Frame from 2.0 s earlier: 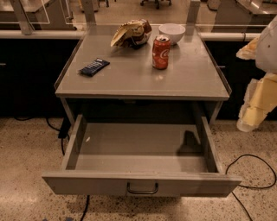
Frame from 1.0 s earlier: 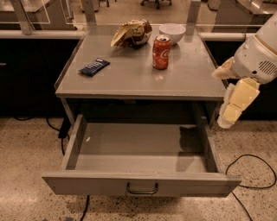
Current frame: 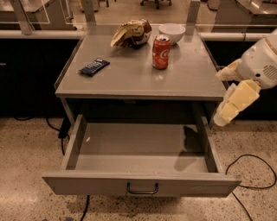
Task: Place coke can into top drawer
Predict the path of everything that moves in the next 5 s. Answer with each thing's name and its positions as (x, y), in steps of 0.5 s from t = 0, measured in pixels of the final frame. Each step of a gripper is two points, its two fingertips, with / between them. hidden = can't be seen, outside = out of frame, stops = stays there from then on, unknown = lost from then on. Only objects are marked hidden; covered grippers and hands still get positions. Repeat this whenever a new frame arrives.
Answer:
robot gripper: (218, 123)/(217, 75) (217, 130)/(225, 85) (221, 126)/(234, 83) (208, 118)/(221, 77) (189, 103)/(212, 69) (168, 84)/(204, 61) (160, 71)/(200, 53) (156, 62)/(196, 48) (155, 60)/(193, 48) (154, 61)/(192, 49) (158, 64)/(197, 50)

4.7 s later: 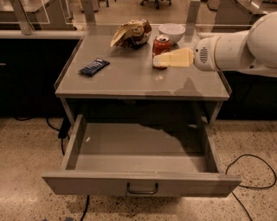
robot gripper: (154, 61)/(192, 49) (156, 62)/(194, 49) (153, 57)/(185, 45) (150, 56)/(179, 45) (148, 55)/(174, 45) (141, 55)/(166, 45) (142, 53)/(167, 44) (136, 53)/(161, 44) (136, 52)/(158, 44) (139, 51)/(156, 45) (142, 50)/(155, 45)

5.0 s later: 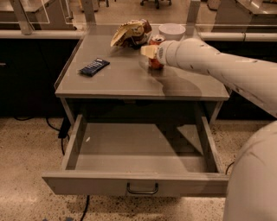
red coke can: (157, 52) (156, 51) (156, 51) (157, 51) (161, 49) (167, 49) (175, 50) (183, 51) (190, 52) (198, 55) (208, 63)
robot gripper: (142, 50)/(155, 45) (144, 50)/(156, 45) (145, 50)/(156, 45) (145, 49)/(156, 45) (150, 47)/(161, 43) (156, 48)/(167, 43) (163, 49)/(175, 44) (169, 50)/(182, 44) (176, 51)/(189, 45) (184, 54)/(197, 49) (193, 63)/(207, 57)

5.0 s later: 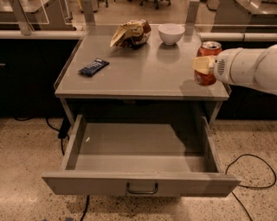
red coke can: (208, 63) (212, 72) (213, 78) (207, 91) (204, 110) (204, 110) (203, 117) (195, 128) (187, 139) (182, 143) (178, 140)
robot gripper: (193, 63)/(207, 57) (196, 73)/(211, 65) (196, 80)/(211, 71) (190, 92)/(205, 83) (186, 112)/(201, 102) (186, 111)/(200, 101) (187, 117)/(200, 107) (180, 127)/(193, 119) (174, 138)/(186, 130) (169, 141)/(180, 134) (165, 137)/(176, 131)

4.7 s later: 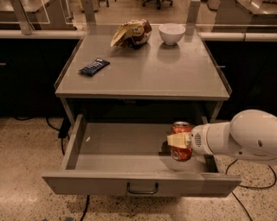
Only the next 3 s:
red coke can: (181, 142) (176, 139) (172, 140) (170, 144) stops
robot gripper: (168, 140)/(180, 133) (164, 136)/(175, 130) (161, 137)/(171, 131) (159, 140)/(169, 134) stops

